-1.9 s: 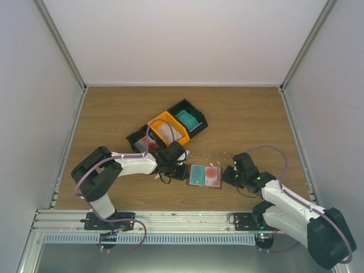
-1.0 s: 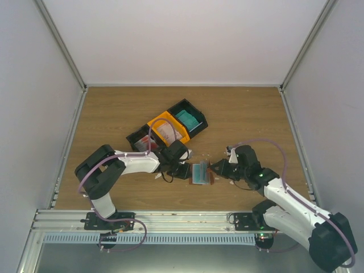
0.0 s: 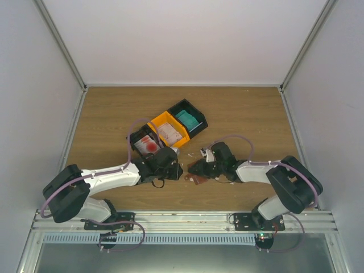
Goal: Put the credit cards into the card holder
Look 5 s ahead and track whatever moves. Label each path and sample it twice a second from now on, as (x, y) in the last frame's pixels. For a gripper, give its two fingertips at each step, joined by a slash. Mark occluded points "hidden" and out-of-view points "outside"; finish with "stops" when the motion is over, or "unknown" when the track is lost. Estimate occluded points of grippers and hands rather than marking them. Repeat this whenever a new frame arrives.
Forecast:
brown leather card holder: (198, 172) (201, 173) (200, 173) (198, 172) (197, 171) (196, 170) (197, 156) hidden hidden (192, 173) (192, 173)
robot's left gripper: (177, 171)/(183, 171) (189, 166)/(195, 168) (198, 159)/(203, 161) (197, 169)/(201, 170) (194, 171)/(195, 171) (192, 172)/(193, 172) (182, 170)/(188, 172) (165, 141)/(176, 143) (156, 137)/(168, 138) (149, 133)/(161, 134) (156, 145)/(168, 147)
robot's right gripper: (188, 170)/(192, 172) (192, 159)/(197, 160) (206, 169)/(212, 170) (202, 174)/(210, 175) (202, 174)/(210, 175) (197, 173)/(202, 174) (199, 161)/(201, 162) (215, 156)/(217, 156) (214, 172)/(216, 171) (182, 182)/(190, 178) (174, 172)/(187, 168)

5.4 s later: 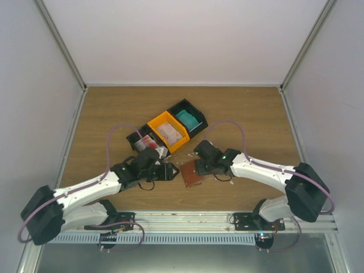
robot's left gripper: (168, 171)/(179, 171) (175, 177)/(186, 177) (181, 176)/(190, 176) (182, 174)/(190, 175) (183, 174)/(190, 174) (183, 174)/(190, 175) (184, 175)/(189, 175) stops
robot's right gripper: (196, 168)/(209, 166) (199, 170)/(210, 168) (202, 169)/(209, 168) (204, 167)/(208, 167) (205, 167)/(205, 167) (199, 169)/(199, 169) (196, 168)/(196, 168) (195, 167)/(195, 167) (193, 167)/(194, 167) (195, 168)/(195, 168) (196, 170)/(196, 170)

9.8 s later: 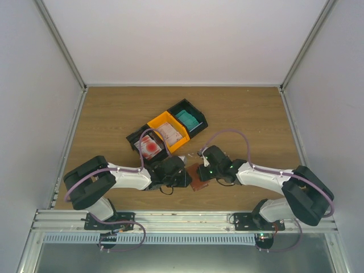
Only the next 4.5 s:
robot's left gripper: (187, 181)/(191, 181) (187, 181)/(192, 181) (187, 181)/(192, 181) (187, 180)/(192, 180) (187, 180)/(192, 180) (187, 181)/(191, 181) (187, 181)/(191, 181) (176, 174)/(187, 174) (150, 149)/(170, 149) (101, 136)/(122, 136)
robot's right gripper: (197, 171)/(198, 171) (197, 171)/(197, 171) (196, 172)/(197, 171) (196, 173)/(196, 172) (195, 172)/(195, 172) (194, 173)/(195, 173) (194, 173)/(194, 173) (192, 153)/(202, 153) (220, 138)/(244, 139) (250, 129)/(276, 133)

